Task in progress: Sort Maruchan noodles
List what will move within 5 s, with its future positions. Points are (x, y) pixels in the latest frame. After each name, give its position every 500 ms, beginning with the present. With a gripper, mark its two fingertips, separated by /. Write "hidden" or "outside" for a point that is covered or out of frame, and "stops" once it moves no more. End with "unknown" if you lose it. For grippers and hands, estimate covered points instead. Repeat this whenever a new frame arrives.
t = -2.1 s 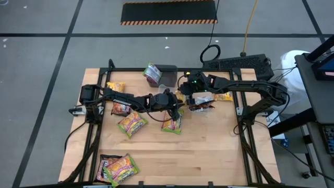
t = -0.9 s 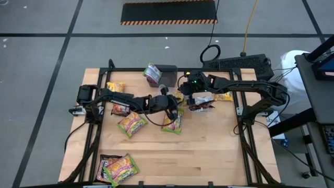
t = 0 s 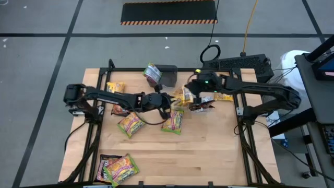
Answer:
robot's left gripper: (175, 97)/(176, 100) (158, 105)/(159, 108) (144, 115)/(145, 118) (141, 126)/(141, 129) (139, 130)/(139, 133) stops
robot's right gripper: (184, 86)/(184, 86) (199, 99)/(199, 99) (193, 120)/(193, 120) (183, 134)/(183, 133) (183, 137)/(182, 134) (180, 136)/(178, 133) (180, 133)/(178, 131) (178, 128)/(176, 126) (177, 126)/(177, 126) (176, 127)/(176, 127) (175, 119)/(175, 119)

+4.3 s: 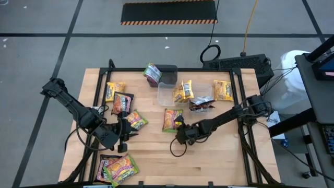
robot's left gripper: (138, 131)/(139, 134) (138, 131)/(139, 135) (139, 131)/(139, 134) (148, 132)/(148, 136) (158, 128)/(158, 132) (159, 124)/(160, 128) (159, 125)/(159, 128) (161, 122)/(161, 125) (162, 124)/(162, 127) (164, 125)/(164, 129) (165, 127)/(165, 130)
robot's right gripper: (177, 128)/(177, 128) (175, 123)/(175, 123) (175, 116)/(175, 116) stops

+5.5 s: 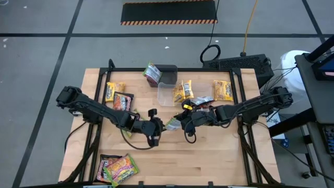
green and pink noodle packet: (173, 124) (174, 117) (173, 106) (170, 88) (166, 75) (160, 69) (161, 67) (159, 71) stops
robot's left gripper: (166, 126)/(166, 129) (167, 124)/(167, 124) (169, 113)/(169, 113) (170, 94)/(170, 94) (166, 81)/(166, 81) (158, 75)/(158, 75) (154, 70)/(154, 71) (155, 70)/(155, 70) (153, 67)/(153, 67) (154, 67)/(154, 67) (157, 70)/(157, 70)
robot's right gripper: (174, 116)/(174, 116) (174, 115)/(174, 115) (169, 104)/(169, 104) (166, 87)/(166, 87) (160, 76)/(160, 76) (154, 71)/(154, 71) (157, 66)/(157, 66) (159, 64)/(159, 64) (158, 66)/(158, 66) (159, 64)/(159, 64) (159, 63)/(159, 63)

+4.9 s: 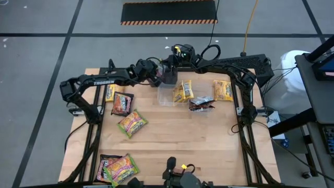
robot's left gripper: (157, 70)/(157, 70) (156, 72)/(156, 72) (157, 73)/(157, 73) (157, 73)/(157, 73) (153, 72)/(153, 72) (156, 72)/(156, 72) (157, 75)/(157, 75) (154, 76)/(154, 76) (155, 77)/(155, 77) (153, 76)/(153, 76) (152, 77)/(152, 77)
robot's right gripper: (159, 63)/(159, 63) (159, 64)/(159, 64) (158, 66)/(158, 66) (159, 67)/(159, 67) (159, 69)/(159, 69) (159, 67)/(159, 67) (159, 67)/(159, 67) stops

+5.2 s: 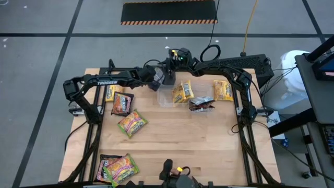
robot's left gripper: (152, 77)/(152, 77) (151, 77)/(152, 78) (152, 78)/(153, 79) (150, 73)/(151, 74) (144, 83)/(145, 84) (135, 113)/(135, 114) (129, 127)/(129, 129) (127, 130)/(127, 132) stops
robot's right gripper: (157, 67)/(158, 65) (156, 68)/(156, 66) (156, 67)/(156, 65) (156, 68)/(156, 66) (165, 80)/(164, 77) (169, 107)/(168, 105) (162, 128)/(161, 126) (150, 124)/(149, 122) (148, 125)/(147, 123) (144, 128)/(143, 126) (147, 125)/(146, 123)

